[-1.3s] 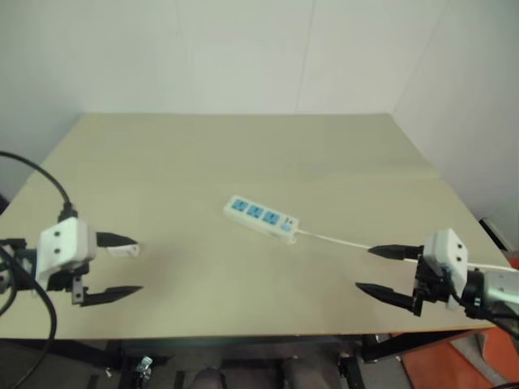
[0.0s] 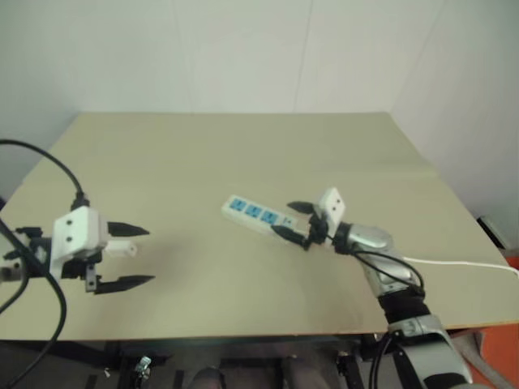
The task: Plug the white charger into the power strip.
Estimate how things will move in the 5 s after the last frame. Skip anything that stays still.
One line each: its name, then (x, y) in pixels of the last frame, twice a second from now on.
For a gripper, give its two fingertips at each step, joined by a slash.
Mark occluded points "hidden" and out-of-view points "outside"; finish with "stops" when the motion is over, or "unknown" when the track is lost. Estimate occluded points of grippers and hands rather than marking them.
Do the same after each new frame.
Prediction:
white power strip with blue sockets: (259, 218) (256, 218) (252, 219) (240, 238) (232, 256) (229, 262) (229, 261) (228, 260) (228, 260) (227, 265) (226, 270)
white charger: (121, 249) (118, 251) (114, 253) (111, 254) (110, 254) (110, 254) (112, 254) (165, 226) (233, 203) (237, 224) (240, 245)
left gripper: (150, 233)/(156, 276) (153, 235)/(158, 280) (152, 236)/(156, 281) (146, 223)/(148, 268) (134, 227)/(125, 265) (123, 240)/(114, 268) (122, 245)/(117, 264) (175, 219)/(172, 234) (246, 196)/(244, 212) (249, 217)/(247, 232) (252, 238)/(251, 252)
right gripper: (286, 204)/(271, 227) (281, 212)/(266, 233) (278, 216)/(261, 236) (270, 231)/(256, 256) (264, 245)/(253, 274) (261, 249)/(250, 280) (261, 249)/(250, 279) (261, 248)/(249, 278) (261, 249)/(249, 279) (259, 252)/(249, 284) (258, 255)/(250, 288)

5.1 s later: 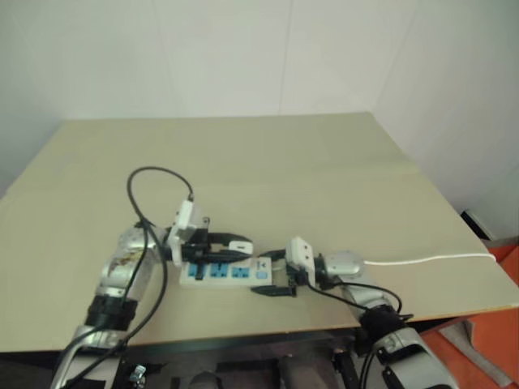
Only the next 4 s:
white charger: (241, 249) (242, 258) (242, 263) (238, 266) (238, 267) (237, 268) (239, 268) (246, 267) (246, 267)
left gripper: (253, 242)/(251, 256) (255, 250)/(254, 264) (253, 255)/(253, 270) (250, 258)/(249, 272) (245, 256)/(244, 280) (240, 255)/(239, 289) (220, 243)/(217, 281) (178, 232)/(177, 271) (152, 241)/(149, 284)
right gripper: (258, 256)/(250, 289) (257, 257)/(250, 289) (256, 257)/(250, 290) (255, 257)/(248, 290) (254, 257)/(248, 292) (253, 258)/(248, 293) (274, 253)/(269, 289) (326, 240)/(321, 275) (348, 243)/(343, 278)

